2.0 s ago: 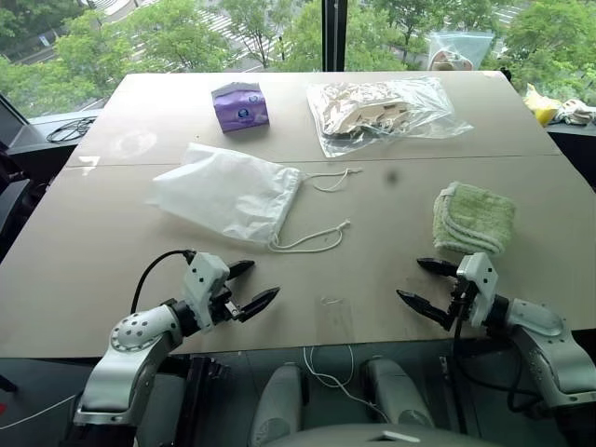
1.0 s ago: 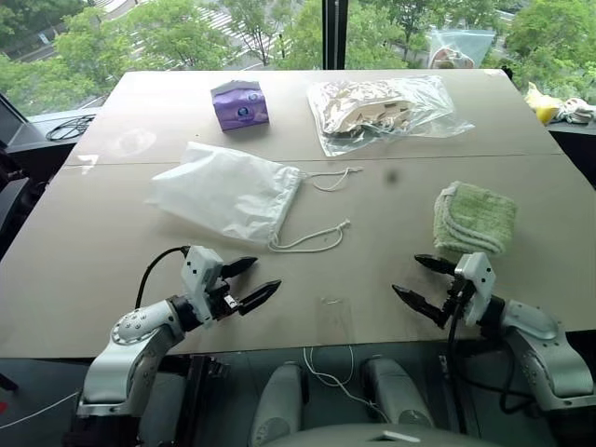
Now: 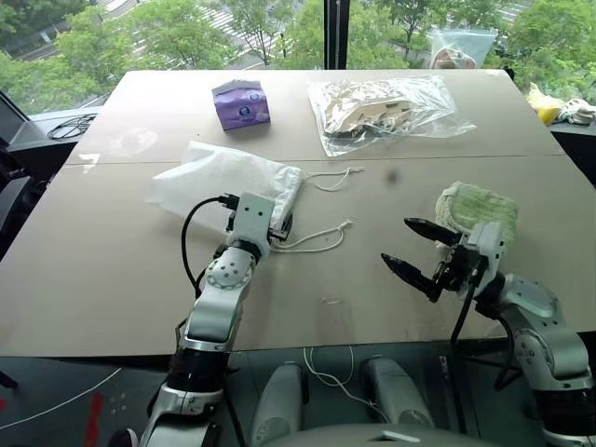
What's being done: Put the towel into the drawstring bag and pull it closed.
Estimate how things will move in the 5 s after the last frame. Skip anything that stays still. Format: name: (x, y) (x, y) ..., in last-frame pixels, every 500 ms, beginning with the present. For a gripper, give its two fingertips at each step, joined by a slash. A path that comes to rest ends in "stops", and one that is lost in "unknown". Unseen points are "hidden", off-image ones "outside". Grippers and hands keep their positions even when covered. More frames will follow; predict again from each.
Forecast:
white drawstring bag: (230, 193) (223, 190) (216, 189) (210, 189) (218, 189) (239, 171) (244, 142) (253, 147) (244, 150) (254, 153) (269, 151)
green folded towel: (475, 219) (475, 219) (475, 219) (475, 219) (475, 219) (476, 219) (480, 222) (482, 224) (464, 223) (444, 201) (400, 163)
left gripper: (257, 200)/(291, 214) (257, 207)/(276, 216) (263, 207)/(270, 210) (257, 198)/(262, 197) (262, 199)/(267, 199) (268, 176)/(274, 176) (241, 108)/(249, 114) (255, 133)/(262, 138) (256, 136)/(263, 140) (266, 139)/(272, 143) (281, 142)/(286, 144)
right gripper: (404, 220)/(381, 254) (405, 222)/(382, 256) (407, 222)/(383, 256) (408, 220)/(383, 254) (410, 221)/(384, 255) (422, 212)/(394, 242) (481, 170)/(440, 183) (510, 216)/(484, 226) (458, 222)/(446, 228) (444, 202)/(438, 205) (401, 162)/(395, 164)

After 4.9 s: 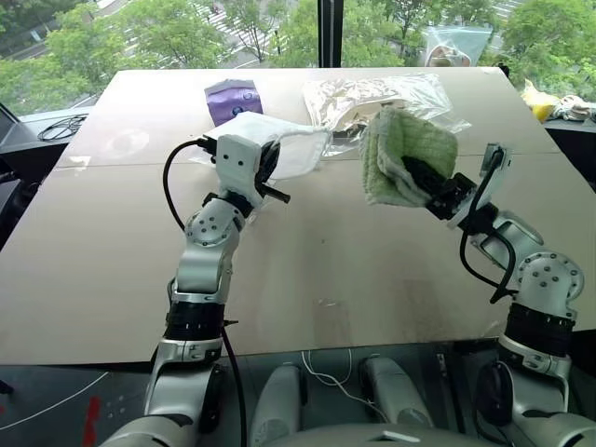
white drawstring bag: (264, 150) (287, 157) (292, 135) (286, 131) (280, 155) (280, 162) (289, 176) (286, 176) (285, 179) (307, 170) (298, 164)
green folded towel: (407, 156) (370, 192) (348, 199) (348, 186) (342, 182) (333, 182) (333, 190) (331, 189) (325, 194) (326, 183) (319, 174)
left gripper: (275, 141)/(279, 143) (306, 146)/(311, 149) (331, 161)/(337, 165) (345, 177)/(351, 182) (356, 190)/(362, 194) (352, 183)/(356, 187) (329, 161)/(332, 164) (328, 156)/(332, 159) (341, 164)/(345, 167) (339, 165)/(343, 169) (314, 148)/(318, 151)
right gripper: (408, 156)/(402, 157) (372, 189)/(366, 191) (349, 188)/(344, 190) (356, 177)/(351, 180) (349, 185)/(345, 189) (339, 186)/(335, 189) (342, 185)/(337, 187) (340, 174)/(335, 176) (336, 189)/(332, 192) (343, 165)/(338, 169) (373, 203)/(352, 212)

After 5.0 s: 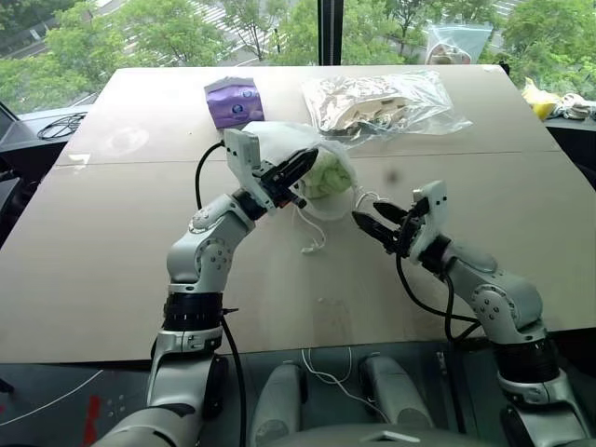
white drawstring bag: (298, 164) (295, 163) (300, 164) (314, 167) (313, 168) (313, 168) (313, 168) (339, 166) (365, 164) (408, 170) (418, 174)
green folded towel: (319, 174) (317, 173) (319, 174) (328, 176) (327, 177) (327, 177) (327, 177) (344, 171) (361, 166) (392, 172) (401, 174)
left gripper: (314, 148)/(318, 151) (310, 146)/(314, 149) (301, 143)/(309, 146) (287, 136)/(305, 142) (291, 214)/(304, 229) (312, 229)/(324, 250) (317, 237)/(319, 240) (233, 188)/(237, 190) (149, 139)/(154, 140) (58, 114)/(63, 113) (207, 128)/(212, 131)
right gripper: (373, 203)/(352, 212) (367, 196)/(358, 201) (389, 183)/(384, 185) (428, 157)/(423, 159) (431, 151)/(426, 153) (431, 151)/(426, 153) (430, 154)/(426, 156) (485, 149)/(481, 151) (541, 145)/(536, 147) (594, 155)/(591, 157) (480, 179)/(475, 181)

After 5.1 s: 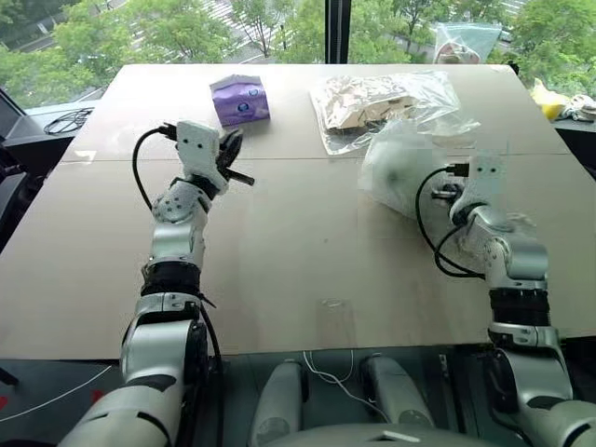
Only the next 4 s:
white drawstring bag: (420, 175) (416, 175) (379, 173) (364, 176) (362, 177) (361, 177) (354, 149) (356, 144) (355, 153)
green folded towel: (402, 174) (404, 175) (378, 169) (369, 169) (368, 169) (368, 170) (355, 151) (357, 146) (357, 153)
left gripper: (237, 130)/(242, 134) (308, 190)/(311, 194) (316, 214)/(319, 217) (328, 240)/(331, 243) (332, 234)/(336, 237) (337, 228)/(341, 231) (271, 156)/(275, 159) (244, 141)/(248, 144) (227, 158)/(232, 160)
right gripper: (457, 183)/(452, 186) (488, 180)/(483, 183) (433, 196)/(429, 199) (420, 183)/(417, 186) (423, 185)/(420, 188) (426, 187)/(423, 190) (496, 154)/(491, 157) (528, 158)/(523, 159) (526, 181)/(521, 183)

